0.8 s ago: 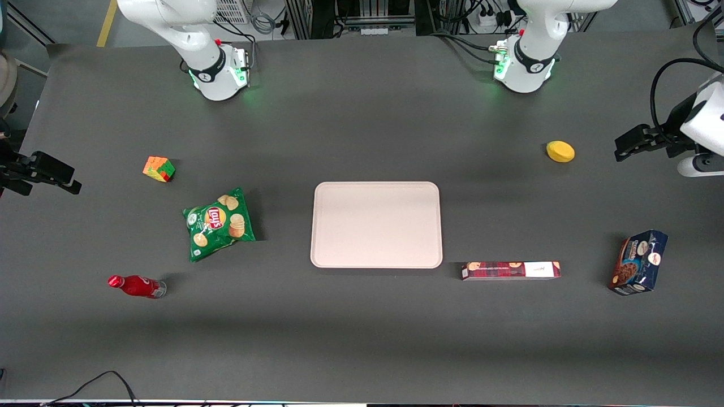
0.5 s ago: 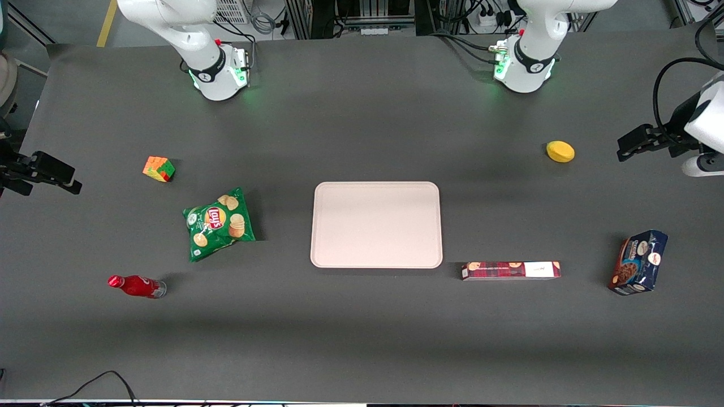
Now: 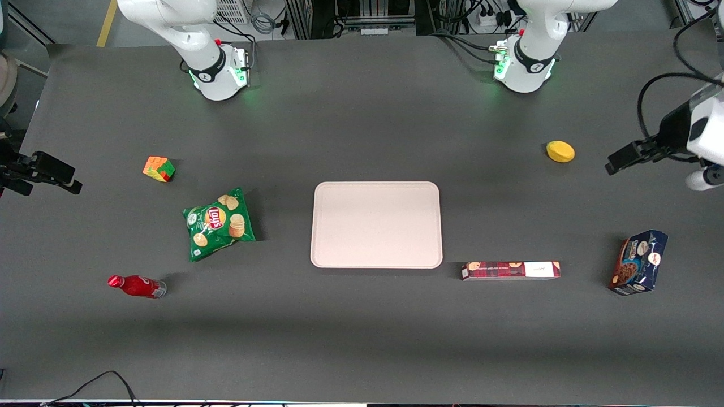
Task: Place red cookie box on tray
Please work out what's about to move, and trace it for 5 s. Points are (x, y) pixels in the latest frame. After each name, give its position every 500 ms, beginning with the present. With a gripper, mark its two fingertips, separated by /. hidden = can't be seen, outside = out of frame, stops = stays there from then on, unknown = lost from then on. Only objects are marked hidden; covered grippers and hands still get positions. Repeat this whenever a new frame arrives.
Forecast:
red cookie box: (510, 270) (510, 270) (510, 270) (510, 270) (510, 270) (510, 272) (509, 277) (503, 270) (498, 245) (469, 218) (434, 213)
gripper: (608, 171)/(648, 159) (563, 241)/(583, 212) (545, 284)/(550, 252) (532, 286)/(537, 255) (518, 285)/(522, 255) (512, 282)/(515, 264) (514, 280)/(515, 273) (504, 277)/(506, 269) (502, 251)/(508, 245) (469, 222)/(480, 219) (424, 211)/(433, 211)

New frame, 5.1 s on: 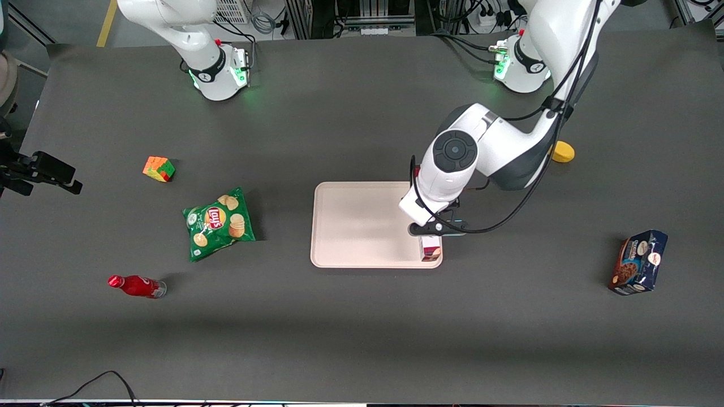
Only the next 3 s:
gripper: (421, 213)/(430, 213) (419, 217)/(427, 217) (420, 214)/(427, 214) (421, 221)/(428, 221) (416, 223)/(436, 223) (414, 231)/(446, 229) (482, 226)/(523, 227)

